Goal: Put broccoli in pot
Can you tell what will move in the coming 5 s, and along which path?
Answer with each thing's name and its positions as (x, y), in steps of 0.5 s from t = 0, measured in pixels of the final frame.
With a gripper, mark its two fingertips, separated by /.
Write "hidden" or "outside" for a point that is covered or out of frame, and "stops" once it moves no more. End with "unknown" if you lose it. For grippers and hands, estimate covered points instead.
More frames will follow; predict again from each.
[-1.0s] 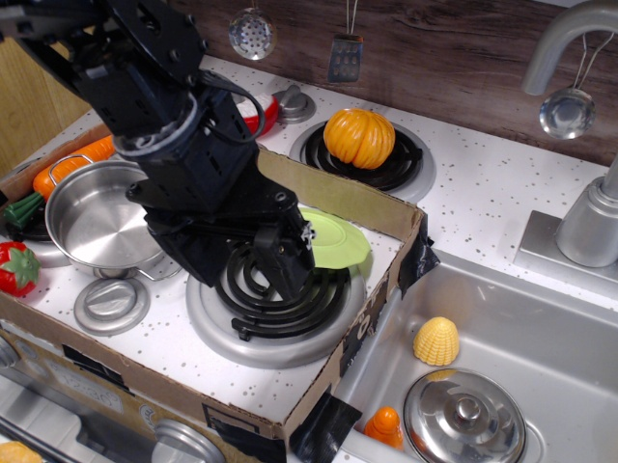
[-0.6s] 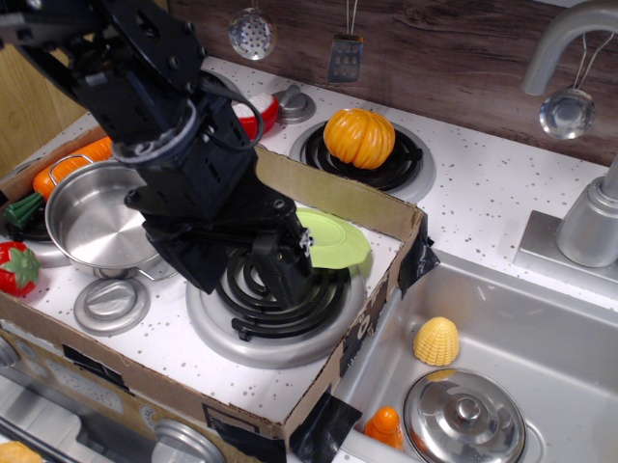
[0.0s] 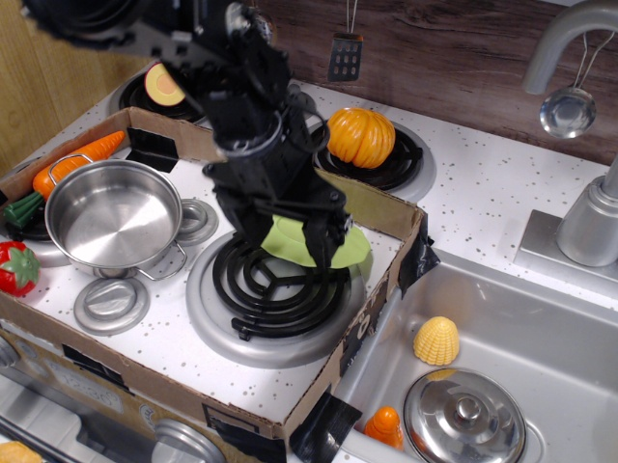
light green toy broccoli: hidden hidden (236, 182) (236, 182) (236, 181) (232, 181) (234, 181) (235, 179) (242, 175) (225, 151) (175, 146)
black robot gripper: (255, 246)/(323, 268) (257, 206)/(319, 230) (241, 178)/(295, 204) (229, 169)/(280, 195) (220, 160)/(269, 185) (201, 168)/(246, 191) (215, 172)/(244, 188) (220, 168)/(241, 181) (230, 162)/(251, 175) (212, 138)/(235, 149) (163, 132)/(188, 144)

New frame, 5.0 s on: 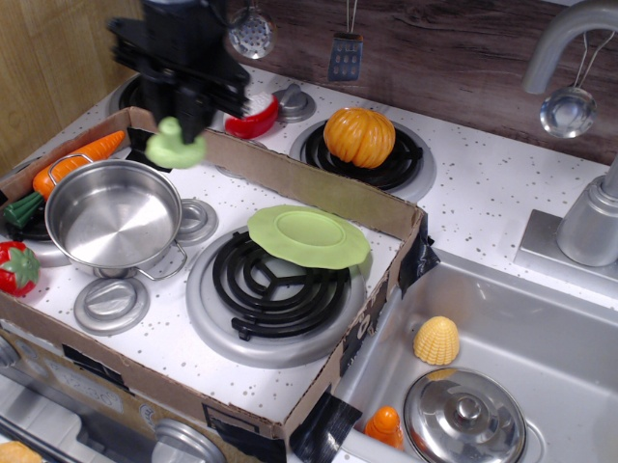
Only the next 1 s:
light green toy broccoli: (175, 146) (112, 183) (121, 245)
black robot gripper: (163, 132)/(188, 144) (99, 169)/(126, 181) (88, 190)/(123, 203)

